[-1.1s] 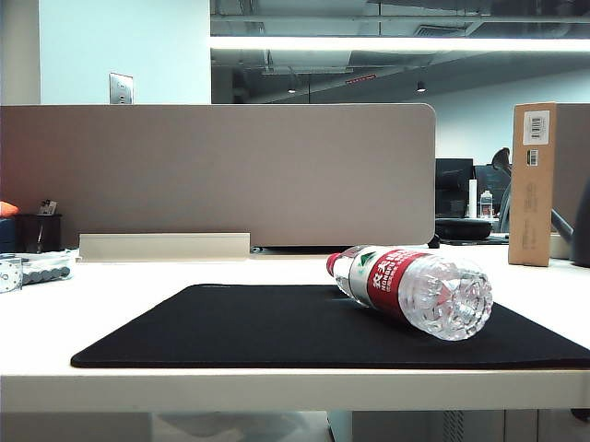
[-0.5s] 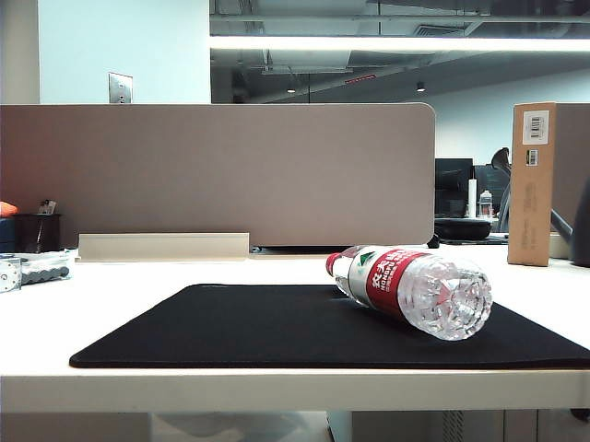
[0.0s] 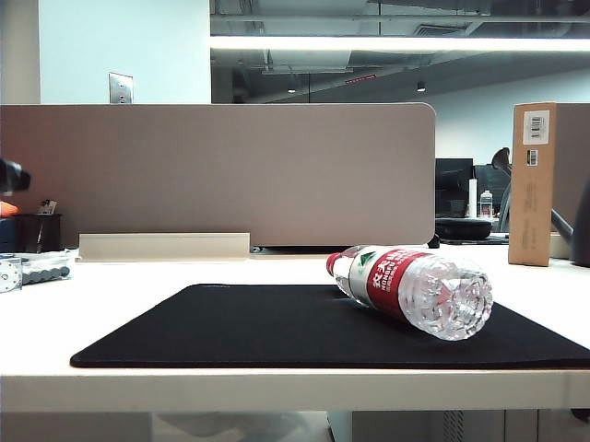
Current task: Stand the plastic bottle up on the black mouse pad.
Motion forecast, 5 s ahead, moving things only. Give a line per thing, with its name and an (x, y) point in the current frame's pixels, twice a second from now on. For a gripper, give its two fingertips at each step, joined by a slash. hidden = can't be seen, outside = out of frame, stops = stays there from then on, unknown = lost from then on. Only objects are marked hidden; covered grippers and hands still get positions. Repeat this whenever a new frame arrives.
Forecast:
clear plastic water bottle with red cap and label: (411, 288) (411, 288) (411, 288) (414, 288) (421, 287) (421, 277) (376, 162) (385, 131) (381, 175) (375, 199) (371, 201)
robot's left gripper: (22, 184)/(22, 184) (26, 209)/(26, 209) (37, 210)/(37, 210) (38, 210)/(38, 210) (38, 226)/(38, 226) (38, 226)/(38, 226) (38, 224)/(38, 224) (38, 216)/(38, 216) stops
robot's right gripper: outside outside (439, 118)/(512, 163) (351, 217)/(411, 232) (343, 285)/(403, 288) (354, 293)/(384, 296) (321, 134)/(347, 143) (354, 105)/(381, 110) (350, 137)/(378, 139) (338, 164)/(371, 164) (327, 131)/(384, 132)

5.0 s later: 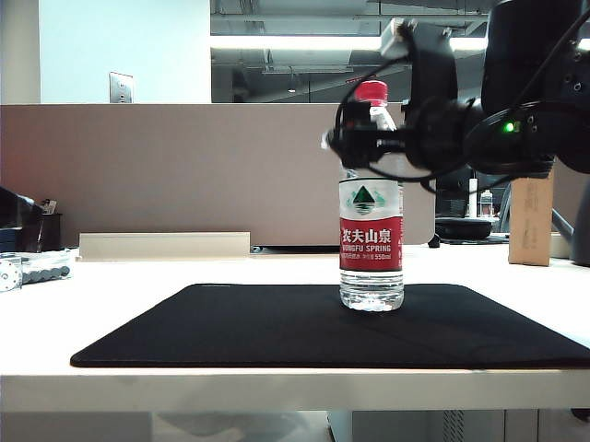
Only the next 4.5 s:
robot's left gripper: (38, 216)/(38, 216) (17, 208)/(17, 208) outside outside stops
robot's right gripper: (326, 137)/(383, 138) outside/(386, 12) outside outside outside outside outside outside stops

